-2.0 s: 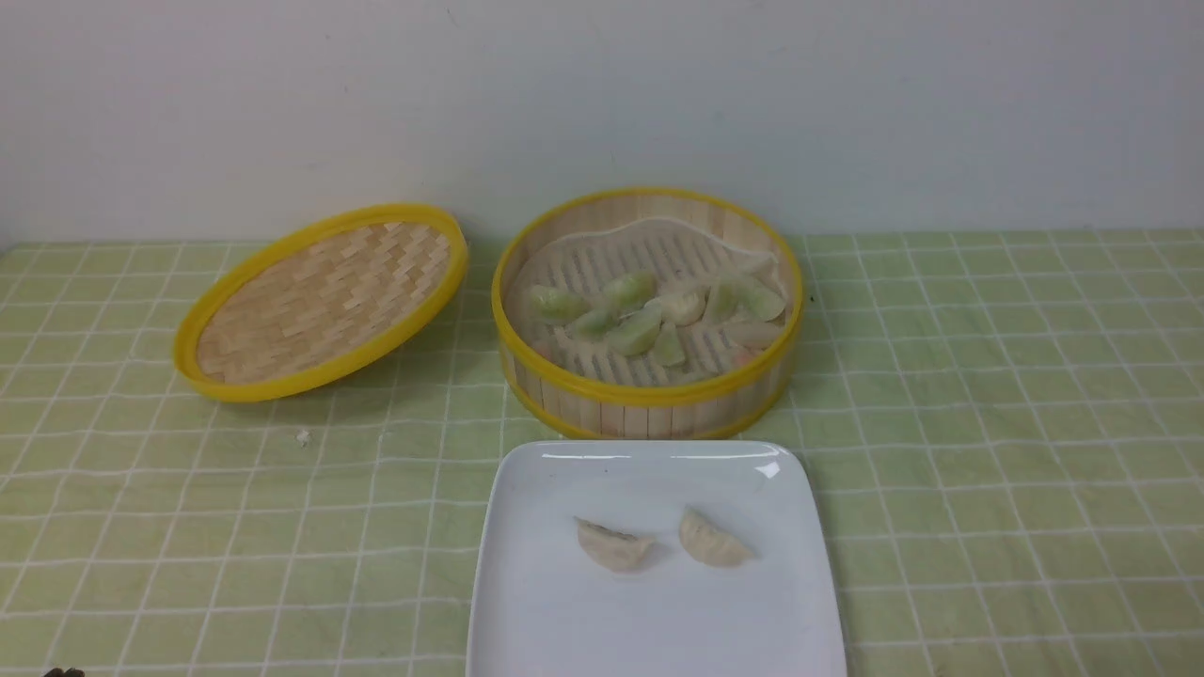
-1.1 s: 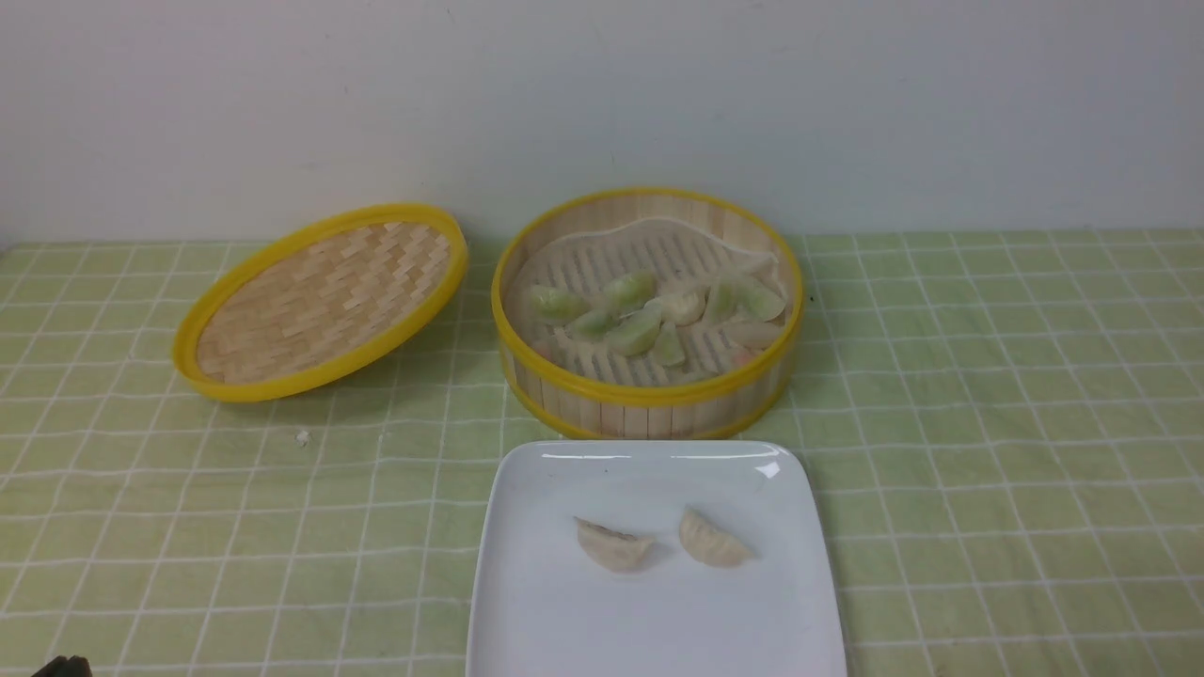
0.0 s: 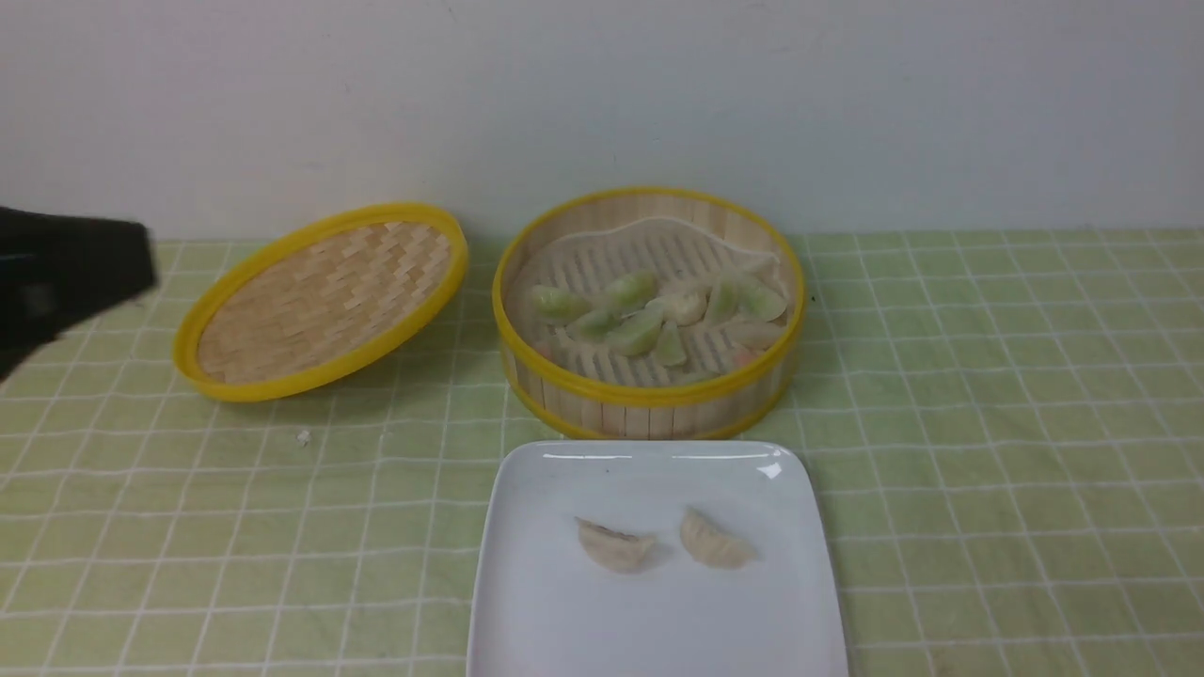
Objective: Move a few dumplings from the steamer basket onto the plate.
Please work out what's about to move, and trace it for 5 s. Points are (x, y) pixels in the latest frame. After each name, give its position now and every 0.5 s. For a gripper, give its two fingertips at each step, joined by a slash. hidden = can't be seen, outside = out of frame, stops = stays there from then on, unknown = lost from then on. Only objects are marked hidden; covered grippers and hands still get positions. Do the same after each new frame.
green dumpling: (555, 303) (555, 303) hidden hidden hidden (525, 203) (540, 528) (613, 658) (606, 649) stops
robot's left gripper: (147, 257)/(147, 257) (404, 293)/(404, 293) (515, 211)/(521, 215) (555, 261)/(594, 313) (552, 304)/(568, 321) (519, 182)/(543, 199) (536, 490)/(564, 500) (582, 609)/(630, 642) (517, 448)/(518, 449) (314, 550)/(314, 550) outside
robot's right gripper: outside (1196, 460)/(1196, 460) (1100, 436)/(1100, 436) (1084, 448)/(1085, 448) (1082, 449)/(1082, 449) (1065, 451)/(1066, 451) (1066, 451)/(1066, 451) (1075, 313)/(1076, 313) (862, 182)/(866, 182) (678, 288)/(716, 279) (654, 357)/(687, 345)

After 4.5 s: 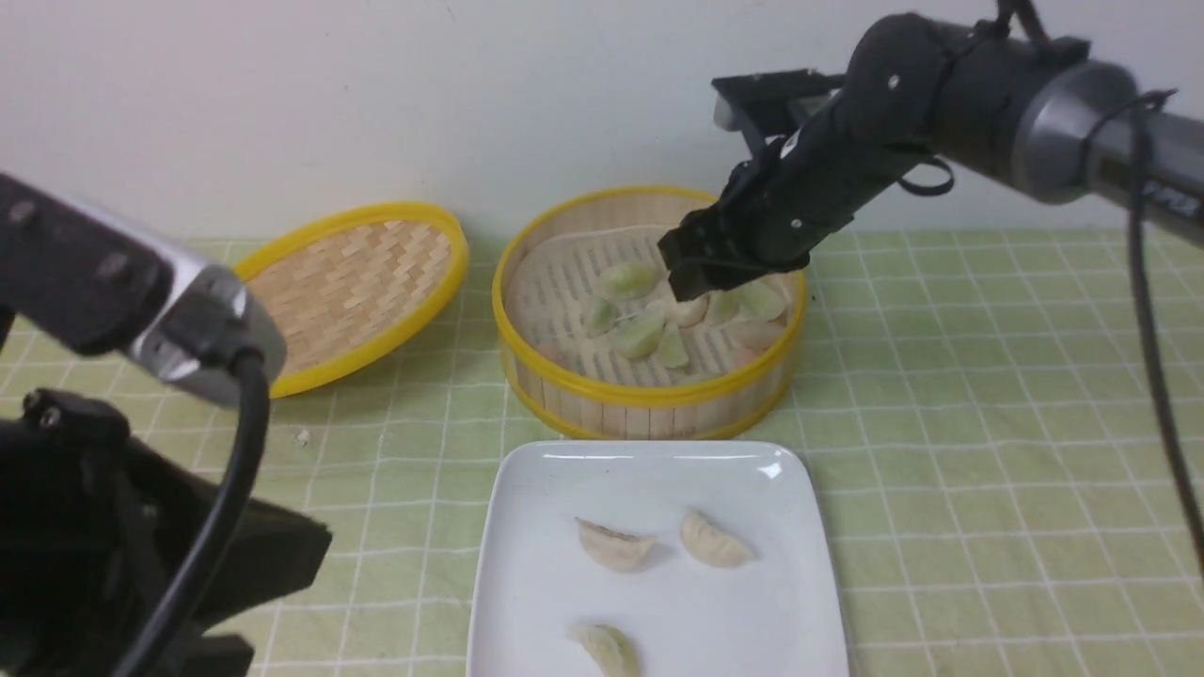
green dumpling: (636, 333) hidden hidden hidden hidden hidden (690, 638) stops
robot's left gripper: (314, 550)/(314, 550) outside (228, 665)/(228, 665) (235, 645)/(235, 645) (234, 648)/(234, 648) (236, 674)/(236, 674) (249, 652)/(249, 652) (206, 521)/(206, 521) outside outside (5, 505)/(5, 505)
robot's right gripper: (678, 288)/(716, 279) (654, 357)/(687, 345) (672, 243)/(694, 235) (703, 589)/(728, 577) (667, 592)/(743, 553) (857, 218)/(860, 217) outside outside stops

